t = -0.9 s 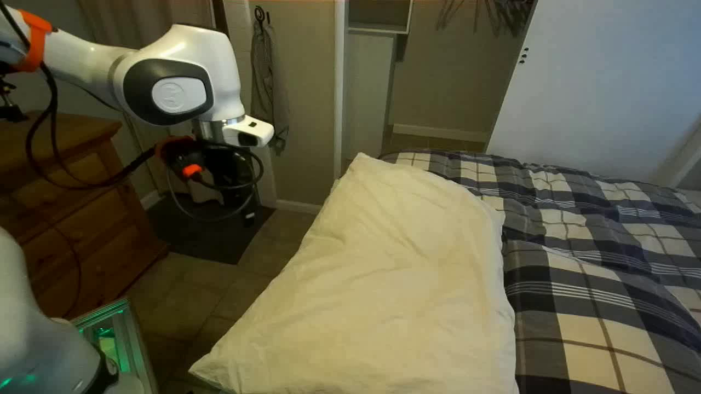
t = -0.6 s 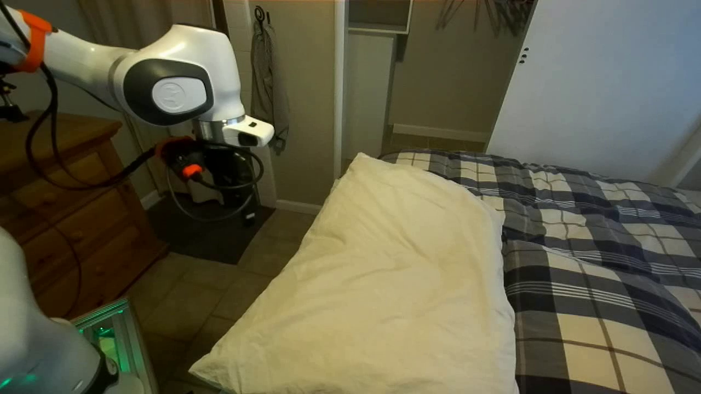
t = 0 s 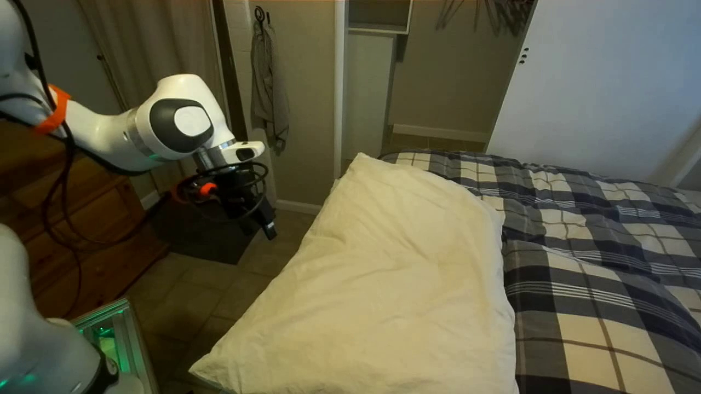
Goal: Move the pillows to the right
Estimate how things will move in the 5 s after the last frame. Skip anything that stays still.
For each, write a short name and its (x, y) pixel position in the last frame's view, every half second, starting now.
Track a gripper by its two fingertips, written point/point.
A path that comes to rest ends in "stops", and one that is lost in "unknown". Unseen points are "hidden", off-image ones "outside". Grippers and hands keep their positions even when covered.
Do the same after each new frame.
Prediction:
cream pillow: (386, 289) (386, 289) (386, 289) (386, 290) (392, 289) (416, 285) (436, 281) (436, 281) (473, 281) (510, 281) (543, 284)
cream pillow: (376, 312) (376, 312) (376, 312) (376, 312) (379, 309) (387, 303) (395, 298) (395, 298) (420, 291) (444, 286) (466, 282)
gripper: (274, 236)/(253, 234) (288, 243)/(269, 248) (294, 271)/(276, 274) (299, 284)/(290, 285) (310, 280)/(309, 280) (335, 263)/(334, 263) (357, 250)/(355, 250) (357, 250)/(355, 250) (378, 246)/(377, 246) (471, 228)/(468, 229) (495, 228)/(493, 228)

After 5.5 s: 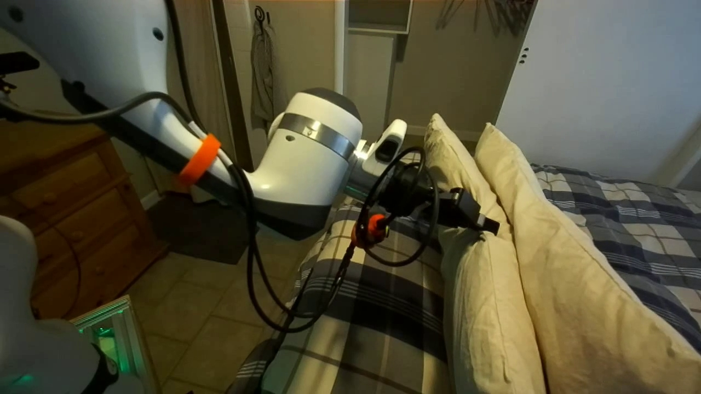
cream pillow: (578, 288) (619, 277) (641, 285) hidden hidden hidden hidden hidden hidden hidden hidden
cream pillow: (489, 278) (535, 274) (572, 274) (590, 291) (591, 296) (590, 300) stops
gripper: (495, 228)/(493, 228) (574, 231)/(571, 231) (647, 246)/(644, 246) outside/(698, 247) outside/(700, 227) outside outside/(655, 209) (623, 201)/(549, 192) (572, 211)/(503, 196) (564, 199)/(496, 186) (565, 198)/(497, 185)

